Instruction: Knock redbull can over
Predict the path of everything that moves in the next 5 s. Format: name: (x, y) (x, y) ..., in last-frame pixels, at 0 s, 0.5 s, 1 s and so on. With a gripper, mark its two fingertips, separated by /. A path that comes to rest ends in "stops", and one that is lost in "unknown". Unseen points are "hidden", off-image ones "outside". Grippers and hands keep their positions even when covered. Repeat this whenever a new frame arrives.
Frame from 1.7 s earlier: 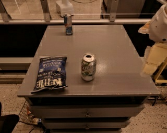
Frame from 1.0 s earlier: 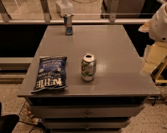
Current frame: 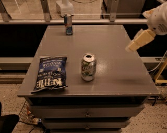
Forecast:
robot gripper: (127, 50)/(131, 42) (119, 38)/(123, 31) (111, 25)/(116, 19) (102, 25)/(106, 20) (93, 25)/(96, 21) (84, 25)/(87, 22) (77, 28)/(80, 24) (71, 31)/(75, 26) (68, 33)/(71, 29) (65, 32)/(69, 28) (63, 32)/(67, 28)

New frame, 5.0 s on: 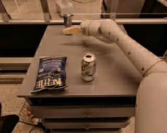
blue and silver Red Bull can: (68, 24) (68, 24) (68, 24) (68, 24) (68, 24) (68, 24) (68, 25) (67, 25) (67, 25) (68, 23) (68, 21)
robot gripper: (63, 32)/(67, 28) (61, 31)/(64, 28) (60, 30)/(63, 27) (60, 29)/(64, 25) (60, 28)/(63, 24) (59, 26)/(65, 21) (60, 25)/(66, 19) (61, 23)/(66, 19) (61, 24)/(66, 19) (61, 22)/(66, 17) (62, 19)/(67, 15)

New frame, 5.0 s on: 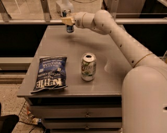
blue and silver Red Bull can: (68, 21) (70, 19) (73, 18) (73, 19) (74, 22) (75, 26) (75, 31) (75, 35) (74, 38) stops
robot gripper: (62, 19)/(67, 15) (64, 19)/(69, 15) (65, 18)/(70, 14) (66, 21)/(71, 16) (68, 25)/(73, 19) (69, 30)/(74, 24) (70, 35)/(74, 29) (69, 39)/(74, 33) (68, 43)/(72, 36) (67, 43)/(72, 36) (66, 44)/(72, 36)

